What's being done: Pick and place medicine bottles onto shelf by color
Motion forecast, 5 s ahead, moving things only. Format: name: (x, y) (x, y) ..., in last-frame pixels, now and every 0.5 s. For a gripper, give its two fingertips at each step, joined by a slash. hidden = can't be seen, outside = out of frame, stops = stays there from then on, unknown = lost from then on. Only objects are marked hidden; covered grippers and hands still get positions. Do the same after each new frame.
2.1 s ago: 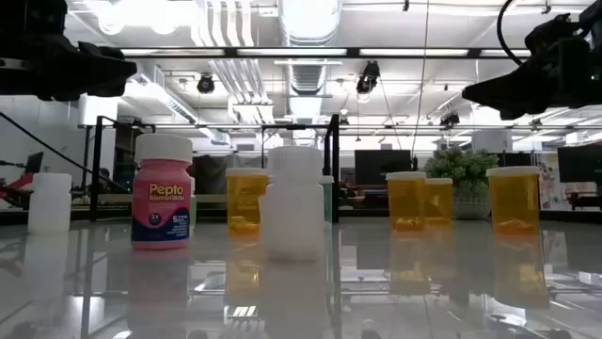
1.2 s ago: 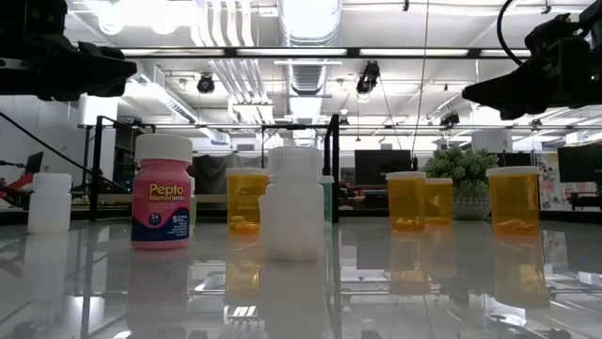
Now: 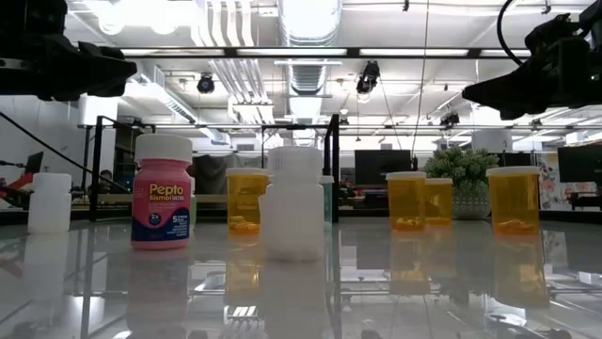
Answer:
robot's left gripper: (132, 81)/(132, 81) (132, 81)/(132, 81) (136, 30)/(136, 30) outside outside (226, 27)/(226, 27) (205, 44)/(203, 30) (180, 113)/(165, 101) (194, 157)/(181, 156) (193, 173)/(181, 173) (189, 177)/(179, 178)
robot's right gripper: (464, 106)/(462, 107) (464, 106)/(462, 107) (461, 72)/(459, 75) (465, 27)/(464, 30) (467, 16)/(466, 20) (466, 17)/(465, 22) (465, 19)/(464, 23) (462, 26)/(461, 30) (459, 34)/(458, 38) stops

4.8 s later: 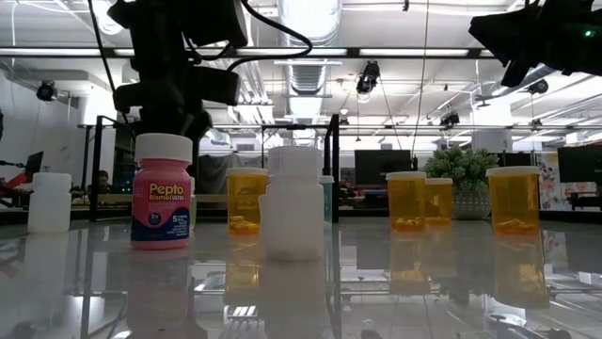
small white bottle: (182, 202) (188, 182) (194, 161) (200, 140) (201, 150) (201, 159) (201, 166) (200, 173) (200, 177) stops
robot's left gripper: (189, 176)/(178, 177) (187, 178)/(179, 179) (182, 177)/(176, 177) (205, 121)/(204, 121) (202, 139)/(206, 139) (199, 149)/(205, 149) (199, 161)/(205, 161) (198, 161)/(205, 162) (193, 167)/(200, 168) (194, 166)/(202, 167) (199, 150)/(210, 151)

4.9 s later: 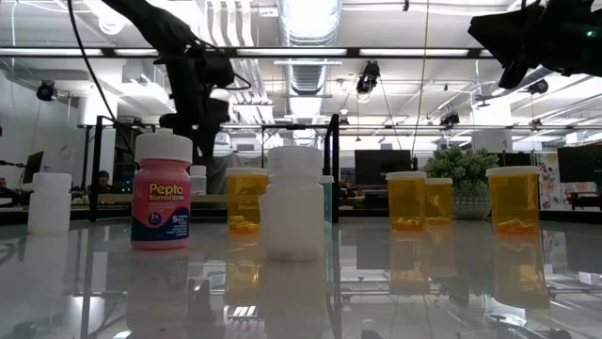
robot's left gripper: (196, 157)/(207, 158) (200, 154)/(202, 155) (195, 163)/(195, 163) (179, 162)/(179, 162) (195, 159)/(195, 159) (191, 164)/(191, 164) (181, 158)/(181, 158) (182, 164)/(182, 164) (175, 168)/(175, 168) (174, 164)/(174, 165) (206, 104)/(206, 104)

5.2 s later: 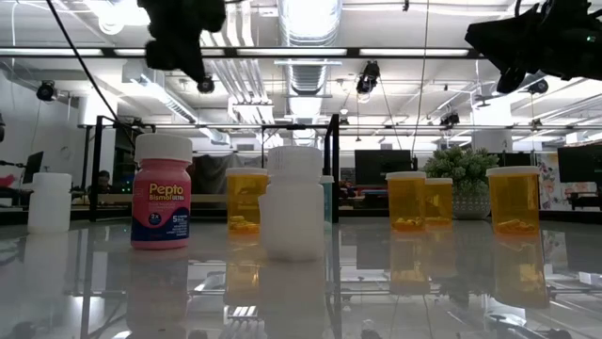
white plastic bottle: (50, 203) (50, 203) (50, 203) (49, 203) (49, 202) (81, 175) (179, 117) (211, 122) hidden hidden hidden
robot's left gripper: (197, 77)/(197, 77) (99, 90)/(99, 90) (46, 152)/(57, 151) (51, 164)/(63, 164) (48, 177)/(57, 179) (77, 151)/(83, 149) (194, 95)/(198, 90) (190, 127)/(194, 126) (164, 151)/(168, 152) (165, 153)/(170, 155) (161, 161)/(168, 162)

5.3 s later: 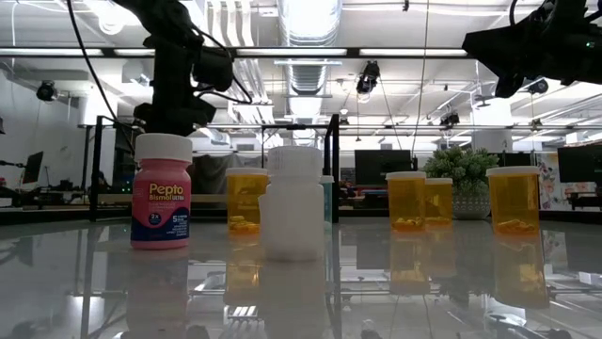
robot's left gripper: (161, 160)/(169, 162) (171, 144)/(176, 144) (170, 151)/(171, 151) (164, 157)/(164, 158) (152, 157)/(152, 157) (153, 154)/(153, 154) (148, 155)/(149, 155) (154, 150)/(154, 150) (231, 73)/(232, 72) outside outside
robot's right gripper: (456, 53)/(454, 57) (456, 54)/(454, 58) (455, 55)/(454, 59) (455, 58)/(453, 62) (456, 57)/(454, 61) (456, 57)/(454, 61) (456, 57)/(454, 61) (456, 56)/(454, 60) (449, 1)/(445, 7) outside outside

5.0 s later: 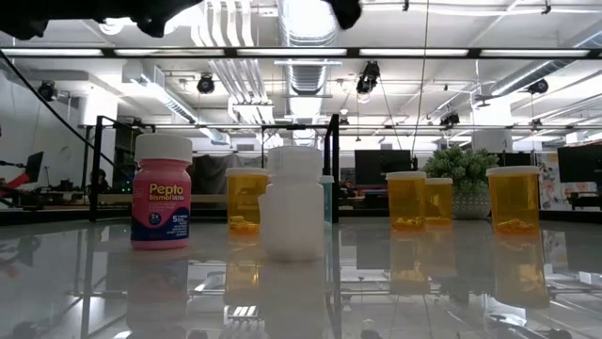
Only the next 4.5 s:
orange pill bottle: (247, 202) (247, 202) (247, 202) (247, 202) (247, 202) (247, 202) (244, 198) (234, 137) (249, 121) (244, 127)
robot's right gripper: outside (260, 59)/(259, 63) (260, 71)/(261, 78) (240, 112)/(247, 124) (249, 171)/(256, 172) (245, 182)/(250, 181) (244, 176)/(248, 176) (221, 87)/(229, 93) (255, 102)/(262, 104) (240, 93)/(248, 96)

